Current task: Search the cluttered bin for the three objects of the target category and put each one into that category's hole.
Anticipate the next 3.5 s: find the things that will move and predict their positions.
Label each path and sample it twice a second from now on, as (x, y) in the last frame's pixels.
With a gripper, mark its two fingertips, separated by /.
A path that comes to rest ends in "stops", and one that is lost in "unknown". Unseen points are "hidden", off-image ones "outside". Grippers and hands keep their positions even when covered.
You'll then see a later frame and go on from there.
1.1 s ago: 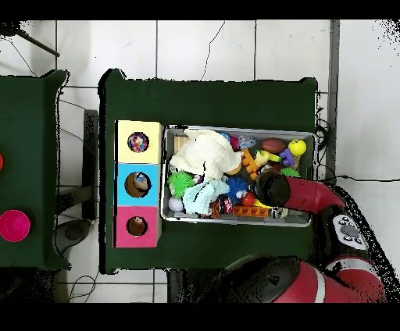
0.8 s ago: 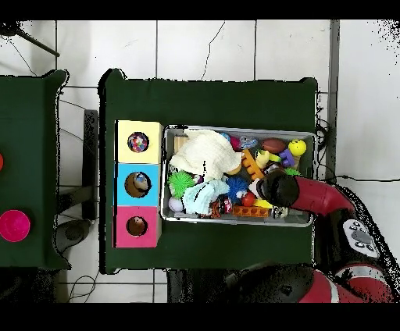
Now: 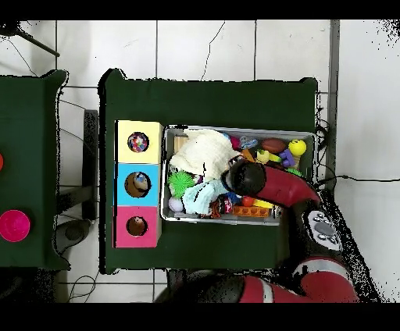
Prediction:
cream knitted cloth: (203, 154) (190, 150) (189, 150) (193, 151) stops
gripper: (240, 164)/(246, 174) (205, 156)/(208, 167) (212, 157)/(214, 169) (236, 171)/(237, 182) (251, 184)/(252, 196) (275, 176)/(276, 188) (286, 178)/(288, 190) (280, 179)/(282, 191)

